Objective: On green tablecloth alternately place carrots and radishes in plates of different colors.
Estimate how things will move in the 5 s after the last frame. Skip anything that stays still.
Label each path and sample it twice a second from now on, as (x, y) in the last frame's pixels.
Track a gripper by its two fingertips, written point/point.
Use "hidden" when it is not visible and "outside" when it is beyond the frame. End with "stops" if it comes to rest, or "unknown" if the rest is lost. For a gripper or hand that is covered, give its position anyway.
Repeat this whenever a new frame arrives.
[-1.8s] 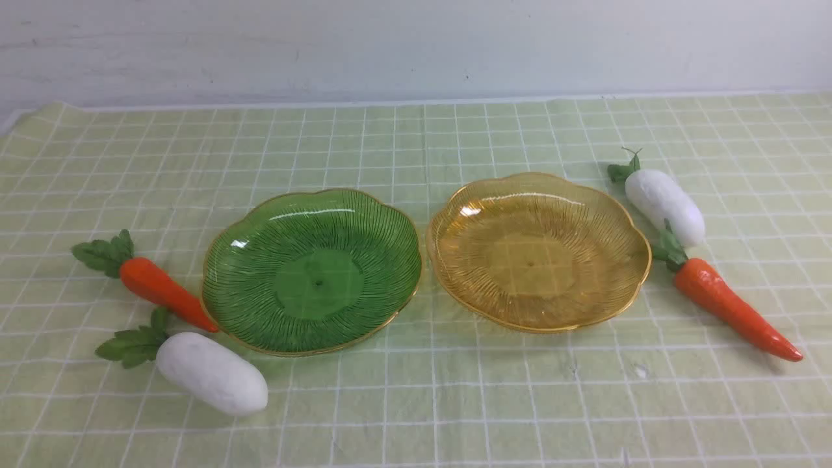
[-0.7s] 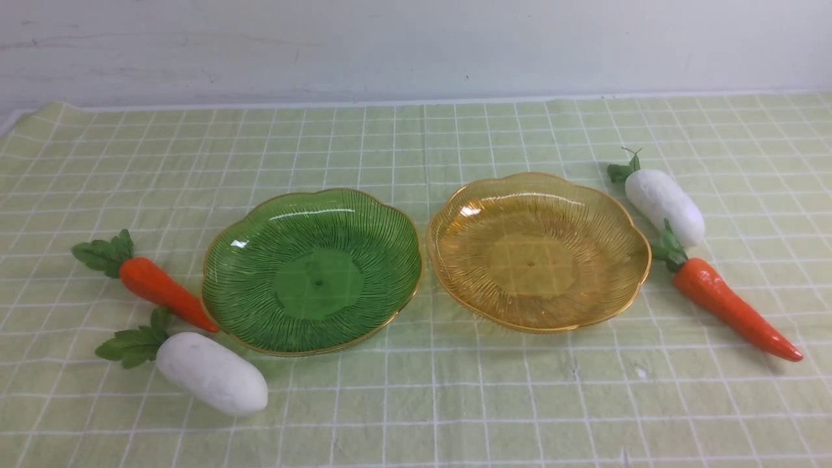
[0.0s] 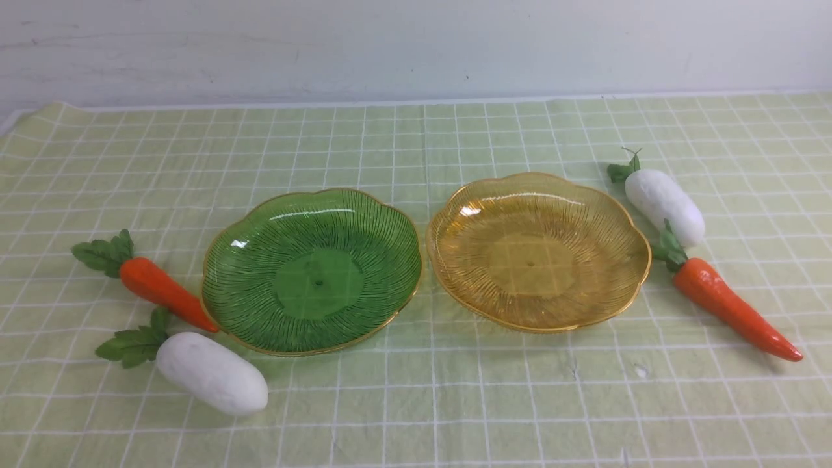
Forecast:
robot's left gripper: outside outside outside outside (147, 456)/(147, 456) outside outside outside stops
robot's right gripper: outside outside outside outside outside (790, 390)/(793, 390) (733, 250)/(751, 247) (670, 183)/(713, 178) (646, 182)/(686, 178) (647, 198)/(686, 189) (651, 205)/(687, 195)

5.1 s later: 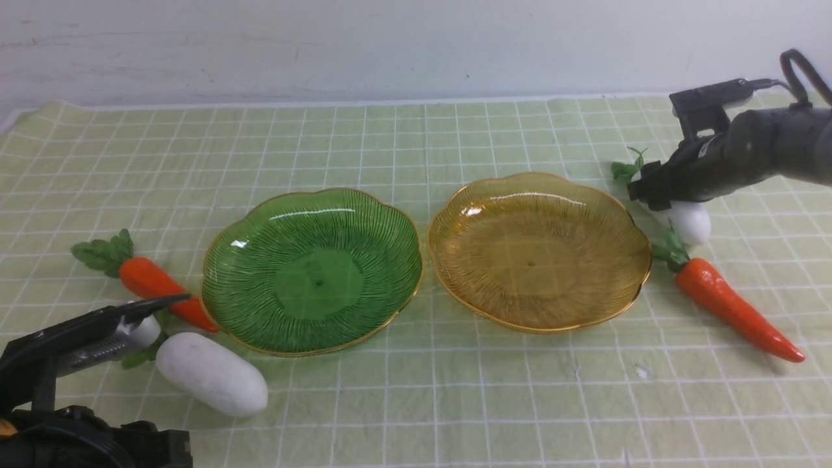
white radish with small leaves: (667, 202) (685, 189) (691, 144) (623, 138) (534, 176) (542, 226) (547, 266) stops
orange carrot: (725, 299) (725, 299) (725, 299) (725, 299) (725, 299) (725, 299) (726, 299) (728, 301) (688, 269) (507, 201) (376, 187)
robot's right gripper: (651, 205)/(688, 195) (664, 203)/(702, 193) (681, 129)/(723, 118) (510, 120)/(545, 118) (508, 173)/(541, 162) (516, 221)/(564, 206) (640, 174)/(697, 154) (709, 309)/(760, 298) (711, 282)/(740, 278) (458, 199)/(481, 200) (347, 191)/(369, 187)

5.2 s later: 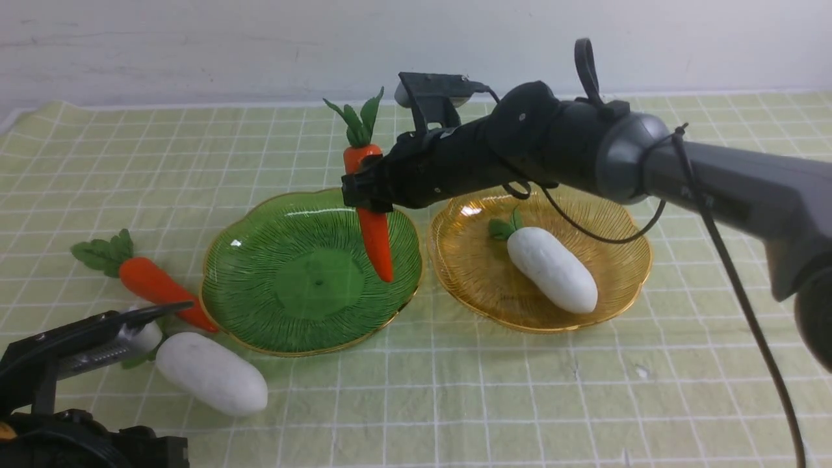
orange carrot: (368, 190) (331, 270) (315, 280) stops
white radish with large leaves: (195, 367) (195, 367) (195, 367) (196, 365) (197, 362) (195, 362) (188, 363) (195, 369) (274, 318) (353, 266) (438, 225)
robot's left gripper: outside outside (149, 441)/(181, 431) (151, 402)/(196, 363) (154, 399)/(187, 352) (165, 372)/(196, 325) (165, 383)/(196, 337) (173, 378)/(204, 344) (199, 316)/(235, 288) (271, 234)/(310, 214) (444, 228)/(484, 216)
robot's right gripper: (347, 195)/(369, 191) (339, 225)/(382, 218) (523, 101)/(535, 99) (704, 257)/(704, 257) (770, 352)/(770, 352) (770, 352)/(770, 352) (770, 352)/(770, 352) (770, 352)/(770, 352) (774, 351)/(774, 351) (796, 344)/(796, 344) outside

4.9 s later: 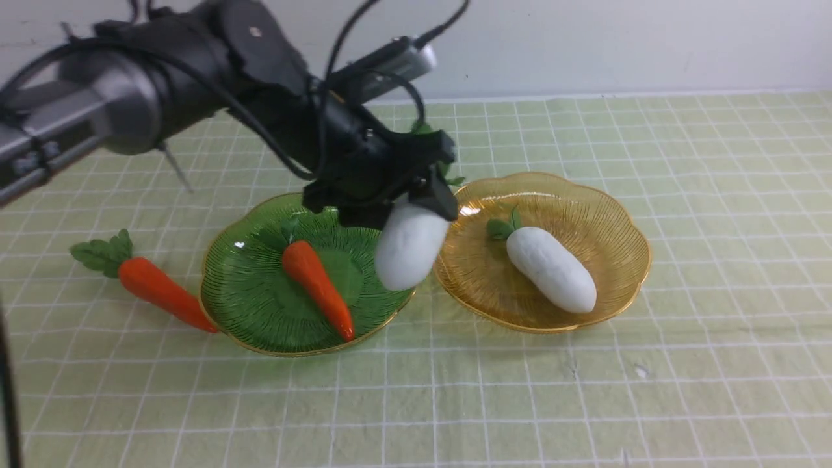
white radish with small leaves: (547, 266) (556, 262) (566, 255) stops
white radish with large leaves: (416, 225) (495, 227) (509, 233) (503, 237) stops
orange carrot: (146, 281) (146, 281) (146, 281) (146, 281) (146, 281) (146, 281) (146, 282) (142, 264) (171, 244) (259, 265) (278, 267)
robot's left gripper: (413, 226)/(454, 213) (490, 222)/(530, 212) (479, 198)/(527, 184) (236, 44)/(237, 43) (139, 227)/(143, 225) (121, 290)/(162, 274) (132, 293)/(176, 273) (148, 309)/(173, 301) (150, 213)/(174, 206) (265, 276)/(304, 271) (281, 271)/(334, 261)

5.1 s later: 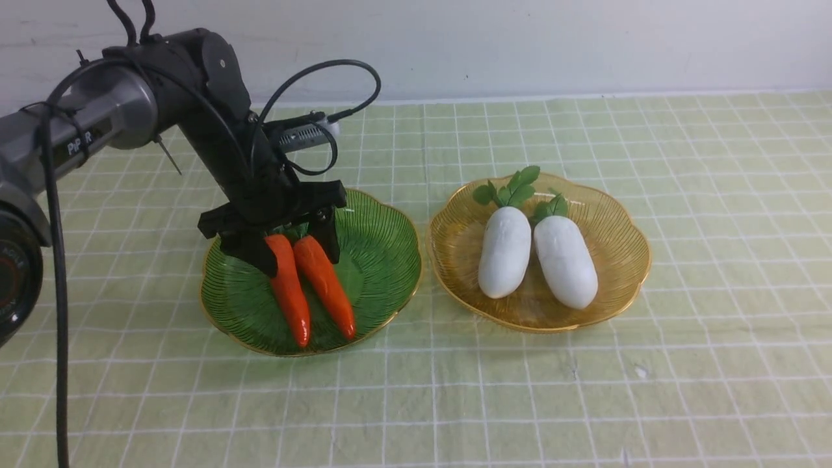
robot's left gripper: (281, 271)/(334, 261) (282, 264)/(333, 259) (289, 175)/(293, 175) (267, 144)/(267, 144) (262, 142)/(262, 142) (239, 115)/(239, 115) outside outside outside outside (35, 459)/(35, 459)

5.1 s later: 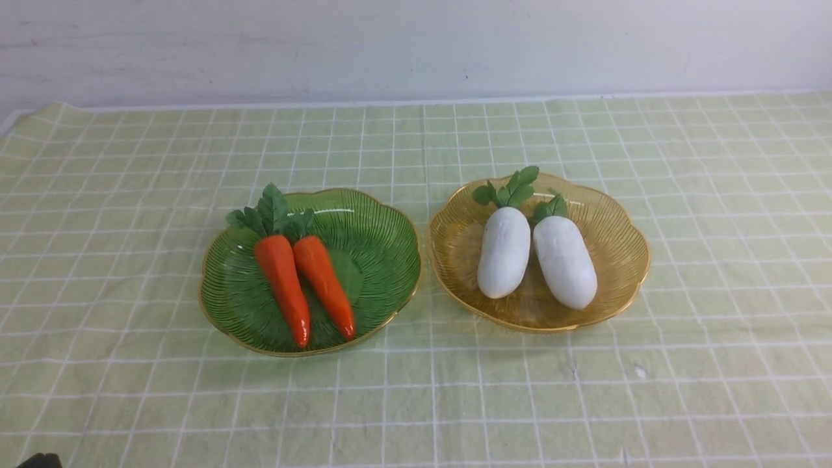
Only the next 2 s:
robot's left gripper: (48, 467)/(48, 467) outside outside stops

